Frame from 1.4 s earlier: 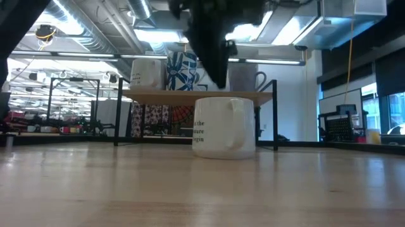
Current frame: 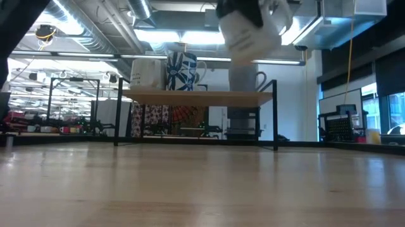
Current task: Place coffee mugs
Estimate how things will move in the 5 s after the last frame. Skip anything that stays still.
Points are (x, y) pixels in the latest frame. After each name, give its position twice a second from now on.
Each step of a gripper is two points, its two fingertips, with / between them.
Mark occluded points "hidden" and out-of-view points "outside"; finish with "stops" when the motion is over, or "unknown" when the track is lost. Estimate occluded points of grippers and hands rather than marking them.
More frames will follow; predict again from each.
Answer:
white mug with adventure lettering: (252, 30) (241, 45) (230, 61) (233, 73) (234, 74) (237, 74) (240, 74) stops
robot's left gripper: (259, 29)/(260, 28) (245, 37)/(245, 37) (237, 58)/(237, 57) (238, 72)/(238, 71) (239, 74)/(239, 74) (243, 66)/(245, 66) (245, 53)/(247, 54) outside outside outside (80, 3)/outside

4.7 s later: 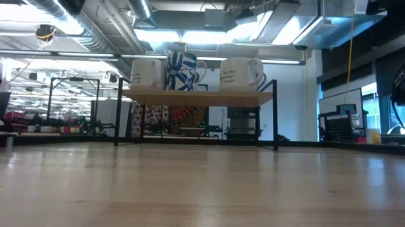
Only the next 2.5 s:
robot's left gripper: outside (83, 29)/(70, 15) (90, 39)/(80, 28) stops
robot's right gripper: outside (404, 12)/(380, 19) (400, 22)/(379, 23) stops

